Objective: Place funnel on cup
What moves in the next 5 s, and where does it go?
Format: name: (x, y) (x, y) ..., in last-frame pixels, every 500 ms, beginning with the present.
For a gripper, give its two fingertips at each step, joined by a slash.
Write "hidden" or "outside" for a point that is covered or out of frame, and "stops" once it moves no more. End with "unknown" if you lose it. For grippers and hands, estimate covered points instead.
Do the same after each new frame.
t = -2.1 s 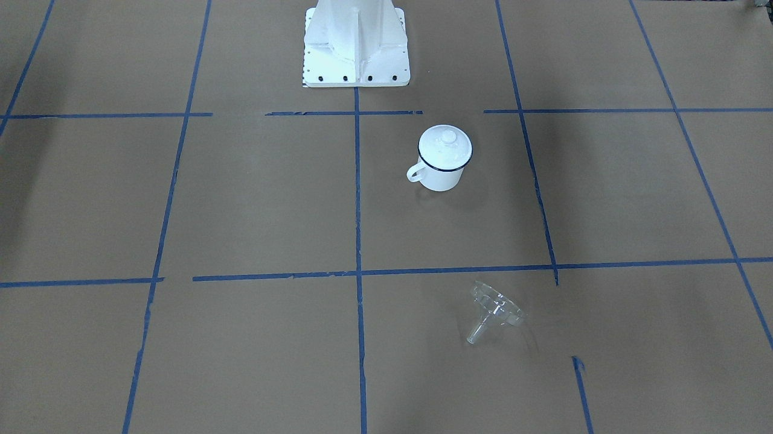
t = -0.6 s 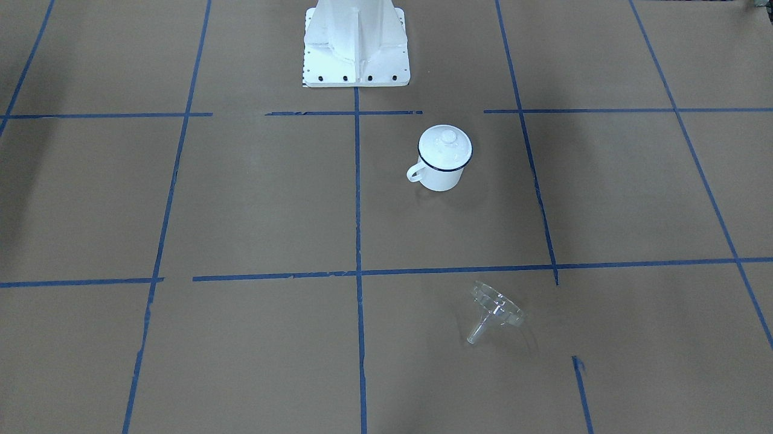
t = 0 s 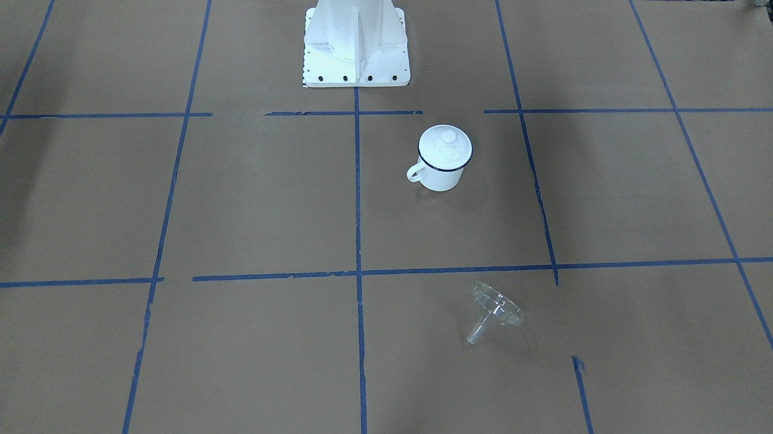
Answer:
robot's left gripper: outside outside (764, 184)/(718, 187) (692, 179)/(651, 187) (608, 170)/(573, 186) (518, 138)/(489, 162) (470, 112)/(443, 138) (464, 120)/(436, 145) (458, 123)/(432, 146) (457, 127)/(433, 148) (453, 131)/(435, 146)

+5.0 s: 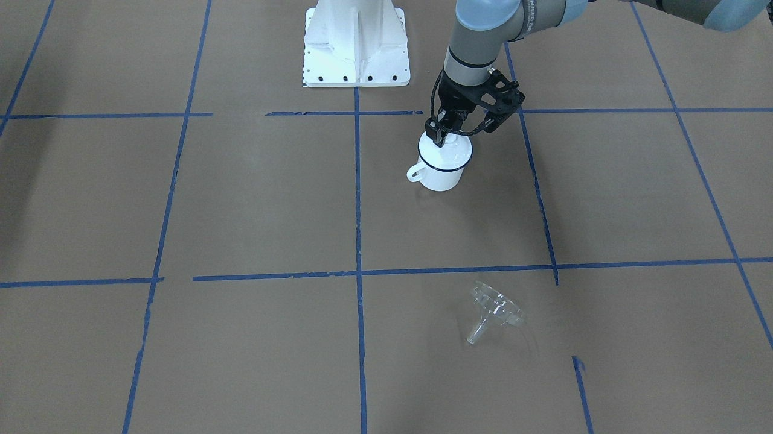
white round lid: (444, 146) (463, 138) (481, 129) (500, 121) (504, 132) (504, 138) (503, 142) stops
robot's left gripper: (452, 132)/(436, 145) (457, 127)/(446, 136) (490, 105)/(480, 114) (505, 109)/(495, 117) (507, 122)/(498, 131) (508, 130)/(500, 139) (507, 130)/(496, 142) (531, 127)/(512, 151) (548, 175)/(538, 201) (542, 233)/(546, 255) (527, 284)/(534, 306)

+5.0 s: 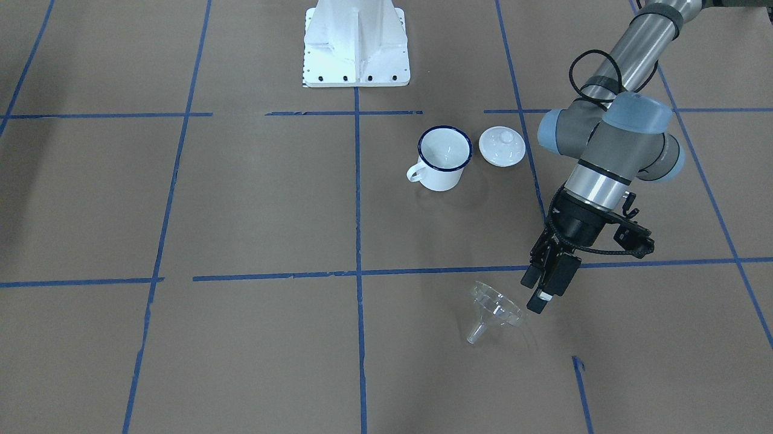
clear funnel: (494, 310) (494, 310) (494, 310) (494, 310) (493, 307) (486, 262) (479, 217) (471, 173) (463, 155) (454, 138) (449, 137)
robot's left gripper: (526, 287)/(532, 310) (514, 294)/(518, 315) (510, 304)/(514, 324) (502, 313)/(505, 333) (494, 319)/(495, 329) (499, 326)/(499, 327) (485, 293)/(485, 294) (470, 204)/(470, 206) (457, 161)/(457, 163) (447, 152)/(447, 154) (442, 157)/(442, 159)

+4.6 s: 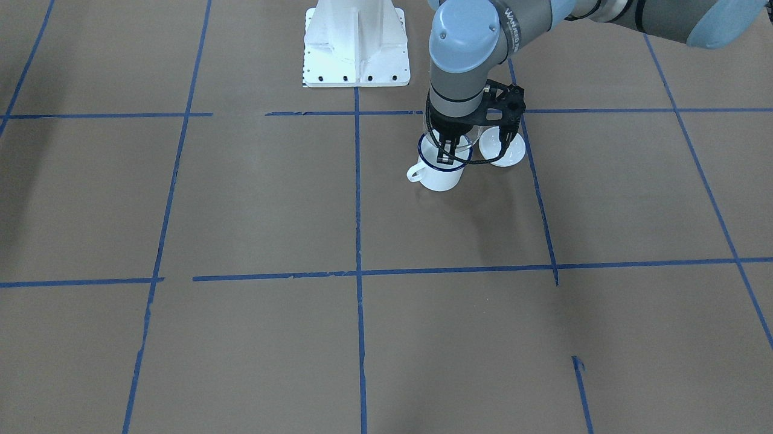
robot's left gripper: (446, 153)/(446, 155) (442, 159)/(441, 161) (439, 161)/(438, 163) (438, 162)/(438, 164) (442, 153)/(436, 173) (473, 149)/(452, 185) (605, 181)/(569, 207) (772, 190)/(725, 200) outside outside outside

